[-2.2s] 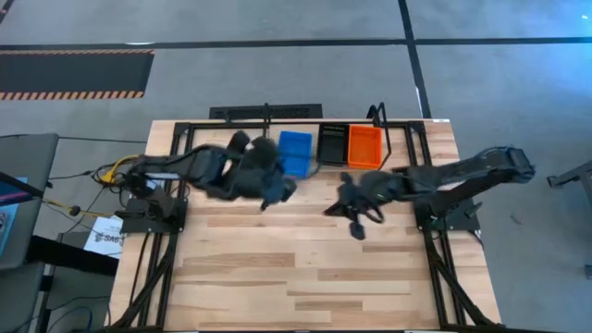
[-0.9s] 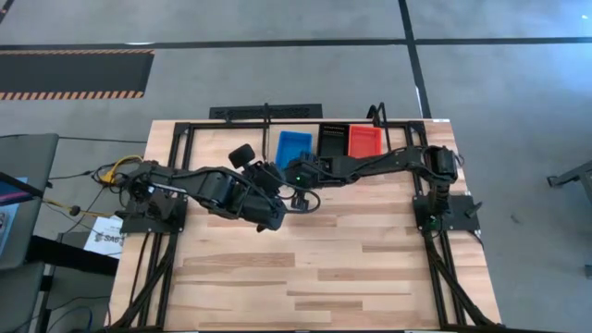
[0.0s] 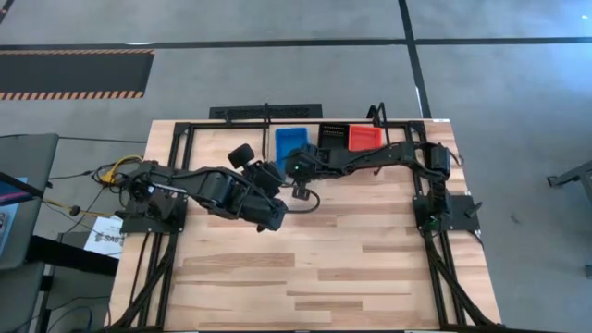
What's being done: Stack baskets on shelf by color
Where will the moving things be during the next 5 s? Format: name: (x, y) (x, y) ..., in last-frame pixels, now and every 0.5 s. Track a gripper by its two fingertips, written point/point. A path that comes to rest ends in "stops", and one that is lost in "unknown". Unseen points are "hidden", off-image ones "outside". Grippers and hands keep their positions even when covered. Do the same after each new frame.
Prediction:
robot's right gripper: (293, 173)/(293, 173) (292, 170)/(292, 170) (282, 167)/(282, 167) (279, 158)/(279, 158) (288, 132)/(288, 132) (290, 149)/(290, 149) (292, 152)/(292, 152) (289, 161)/(289, 161) (284, 152)/(284, 152) (295, 135)/(295, 135) (302, 126)/(302, 126)

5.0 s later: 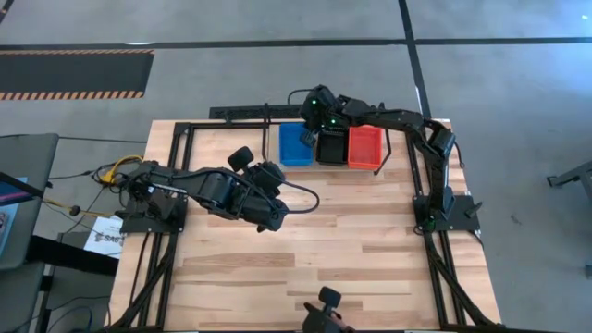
robot's right gripper: (302, 126)/(302, 126) (306, 131)/(306, 131) (322, 129)/(322, 129) (320, 134)/(320, 133) (324, 141)/(324, 141) (312, 142)/(312, 142) (310, 142)/(310, 142) (318, 131)/(318, 131) (319, 133)/(319, 133) (327, 152)/(327, 152) (320, 152)/(320, 152)

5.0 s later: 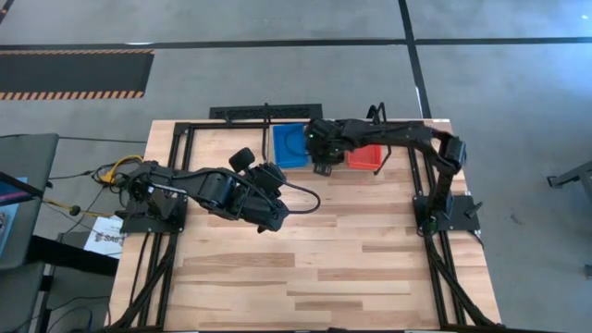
robot's right gripper: (320, 152)/(320, 152) (336, 134)/(336, 134) (363, 173)/(363, 173) (365, 177)/(365, 177) (365, 182)/(365, 182) (368, 170)/(368, 170) (363, 168)/(363, 168) (352, 148)/(353, 148) (348, 134)/(348, 134) (351, 129)/(351, 129) (358, 131)/(358, 131)

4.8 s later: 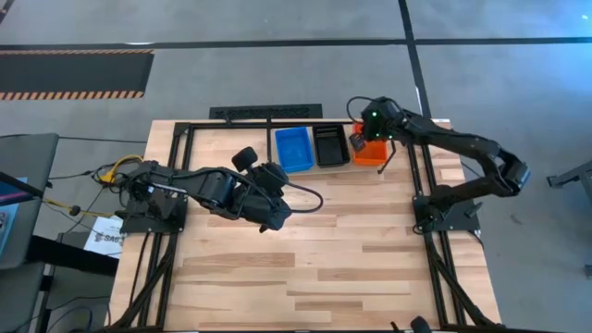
robot's right gripper: (359, 130)/(359, 130) (353, 129)/(353, 129) (341, 118)/(342, 118) (353, 130)/(353, 130) (345, 137)/(345, 137) (346, 130)/(346, 130) (352, 127)/(352, 127) (351, 132)/(351, 132) (344, 128)/(344, 128) stops

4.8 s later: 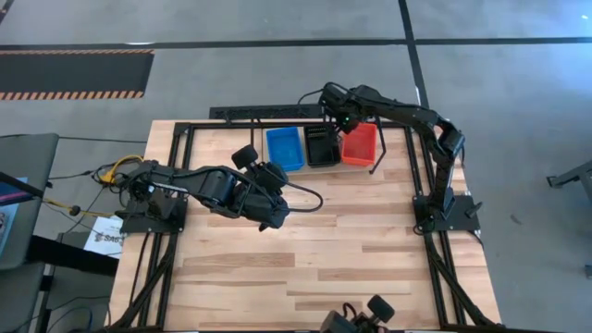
robot's left gripper: (276, 169)/(280, 175) (276, 169)/(279, 176) (276, 169)/(279, 175) (276, 169)/(280, 176) (272, 171)/(276, 177) (264, 191)/(268, 196) (242, 188)/(245, 192) (231, 189)/(234, 192) (229, 181)/(232, 184) stops
robot's right gripper: (346, 128)/(346, 128) (351, 136)/(351, 136) (347, 137)/(347, 137) (346, 135)/(346, 135) (356, 124)/(356, 123) (408, 132)/(408, 132) (421, 147)/(421, 147) (449, 143)/(449, 141) (462, 144)/(461, 143) (440, 163)/(440, 162) (432, 178)/(432, 177)

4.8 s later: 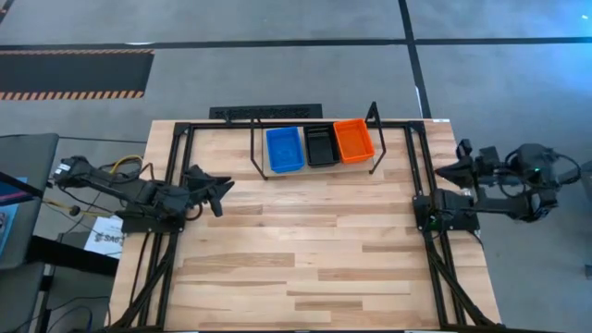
robot's left gripper: (232, 176)/(235, 180) (230, 183)/(232, 188) (226, 176)/(227, 180) (230, 177)/(230, 181) (231, 178)/(231, 182) (231, 177)/(231, 182) (232, 182)/(232, 186) (235, 186)/(236, 190) (235, 186)/(236, 190) (236, 192)/(235, 197) (236, 193)/(235, 198)
robot's right gripper: (436, 172)/(436, 170) (445, 181)/(444, 179) (438, 186)/(437, 185) (403, 195)/(402, 193) (379, 194)/(379, 193) (373, 197)/(372, 196) (372, 197)/(371, 195) (370, 198)/(370, 197) (370, 198)/(370, 197) (372, 199)/(372, 197) (385, 188)/(385, 186)

